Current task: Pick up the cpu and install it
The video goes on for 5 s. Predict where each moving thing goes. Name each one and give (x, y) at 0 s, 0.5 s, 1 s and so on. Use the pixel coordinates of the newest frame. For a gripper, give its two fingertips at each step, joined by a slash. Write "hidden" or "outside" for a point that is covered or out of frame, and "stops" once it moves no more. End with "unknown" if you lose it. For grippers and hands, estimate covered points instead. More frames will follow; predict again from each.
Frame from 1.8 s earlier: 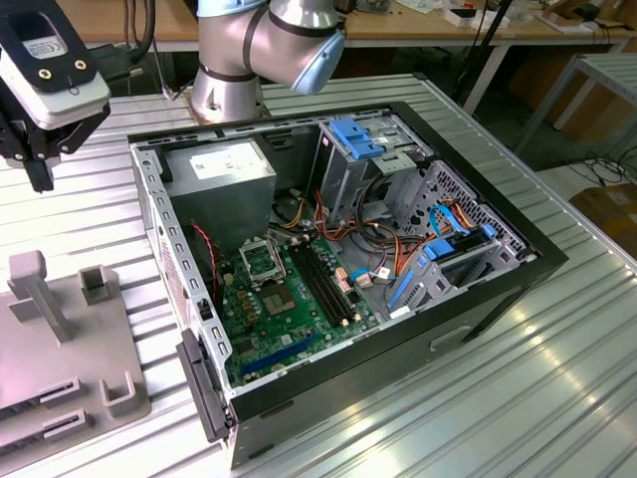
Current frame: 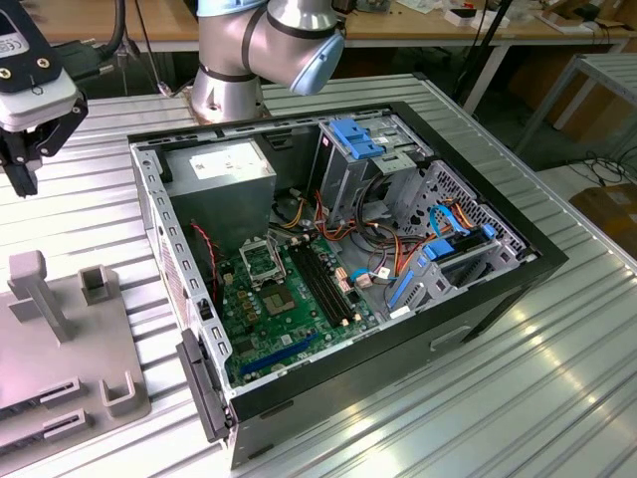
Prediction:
gripper: (29, 188)/(28, 188) (26, 188)/(25, 188) (18, 189)/(17, 190) (0, 193)/outside outside outside outside outside outside outside outside

